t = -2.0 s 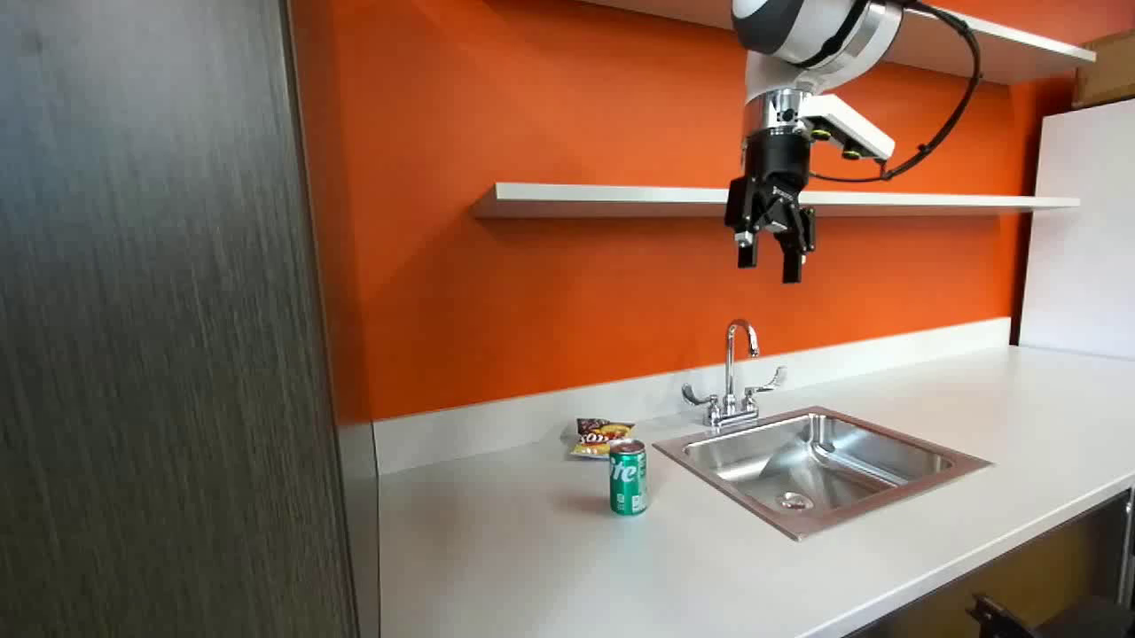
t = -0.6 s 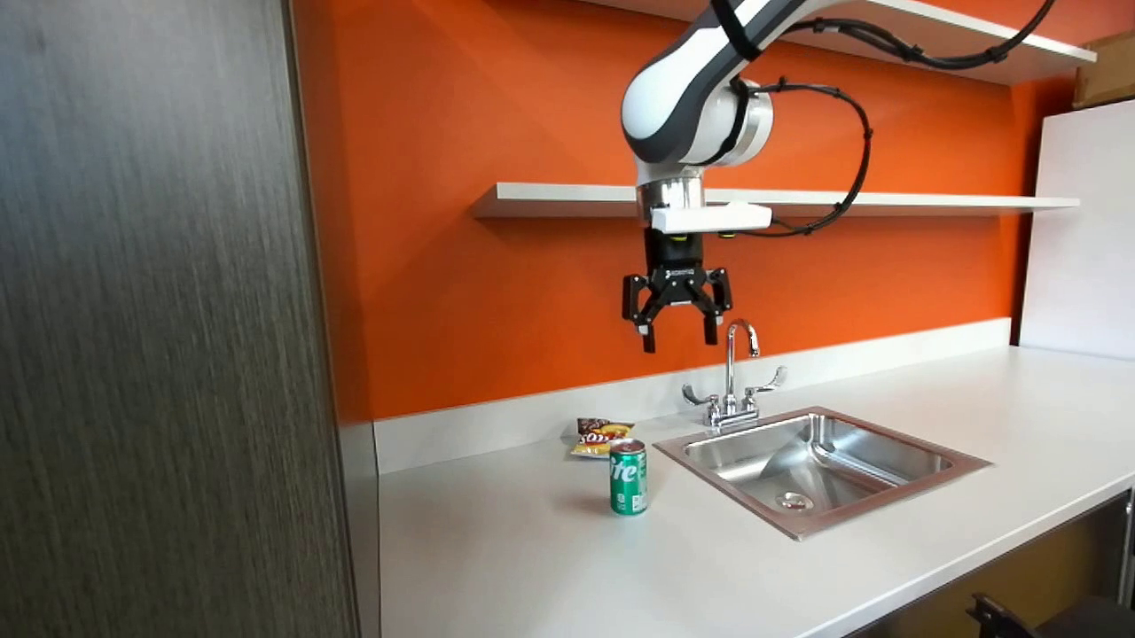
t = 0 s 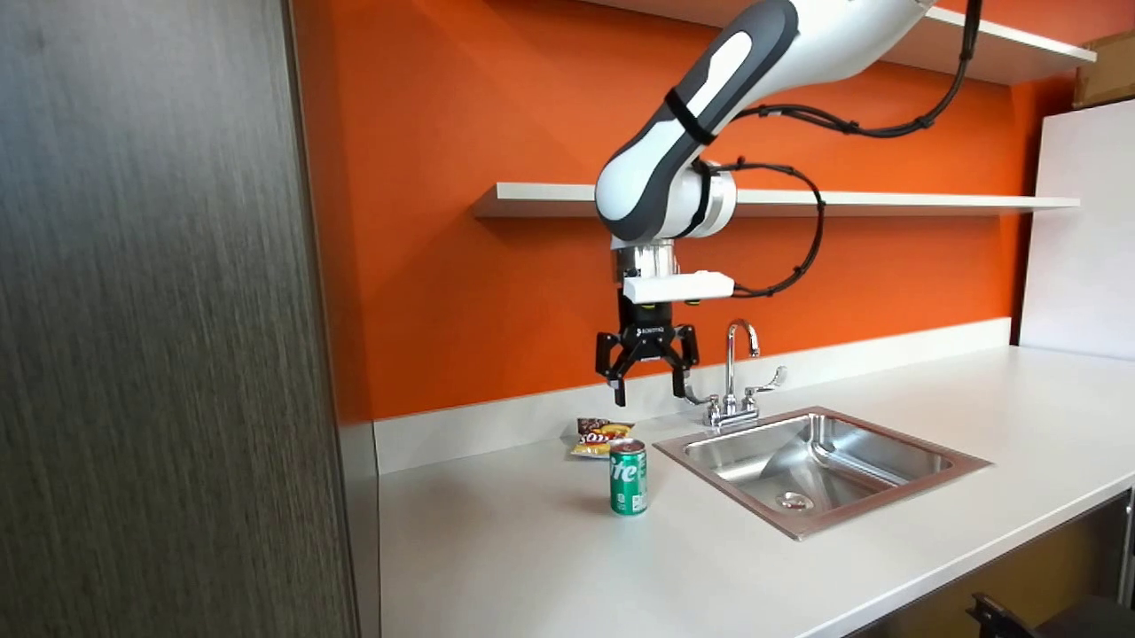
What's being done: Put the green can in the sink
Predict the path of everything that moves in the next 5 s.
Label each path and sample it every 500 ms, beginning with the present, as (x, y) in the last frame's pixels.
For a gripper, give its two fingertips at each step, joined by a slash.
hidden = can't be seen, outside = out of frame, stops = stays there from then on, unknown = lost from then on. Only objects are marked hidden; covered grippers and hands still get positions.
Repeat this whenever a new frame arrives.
green soda can: (628, 478) (628, 478) (628, 478) (628, 478) (628, 478) (628, 478) (628, 478) (626, 475) (624, 448) (644, 428) (691, 428)
gripper: (676, 396)/(625, 405) (655, 418)/(605, 428) (651, 431)/(602, 442) (650, 439)/(601, 449) (650, 448)/(601, 458) (650, 455)/(601, 464) (649, 459)/(603, 467) (645, 463)/(611, 468) (643, 437)/(610, 441) (661, 418)/(627, 417) (710, 422)/(676, 418)

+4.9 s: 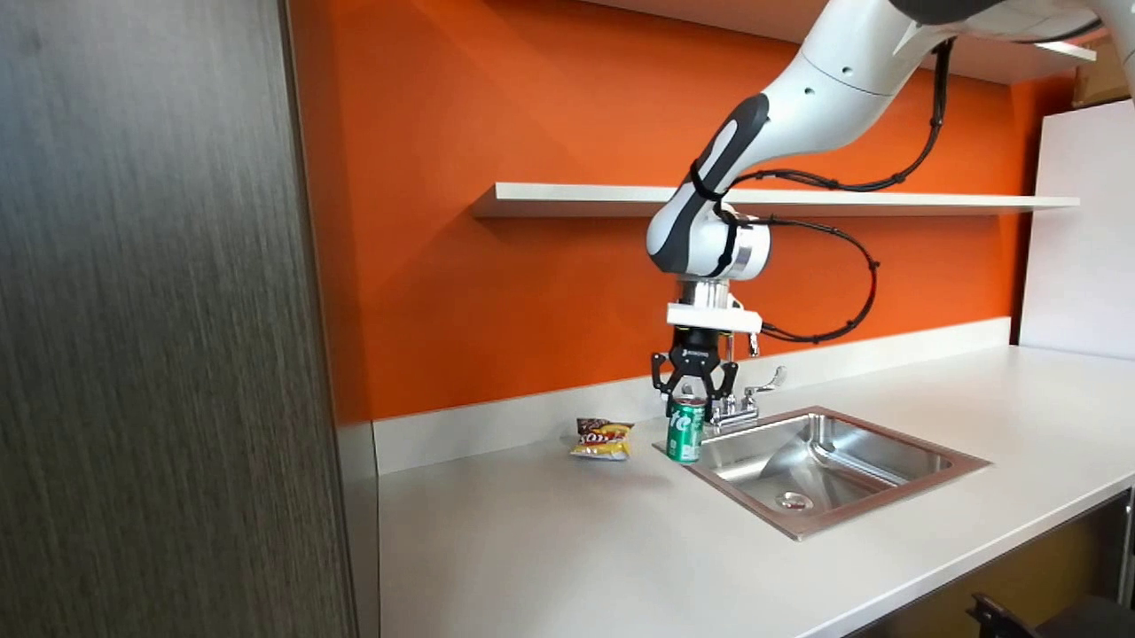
green soda can: (685, 429) (729, 425) (752, 422) (764, 435) (774, 451) (781, 471) (786, 487) (786, 490) stops
gripper: (704, 422)/(669, 418) (749, 420)/(715, 413) (773, 417)/(739, 409) (784, 431)/(750, 421) (795, 441)/(761, 431) (800, 460)/(766, 450) (806, 487)/(771, 478) (806, 497)/(771, 489) (807, 495)/(766, 485) (805, 471)/(754, 458) (819, 442)/(763, 436)

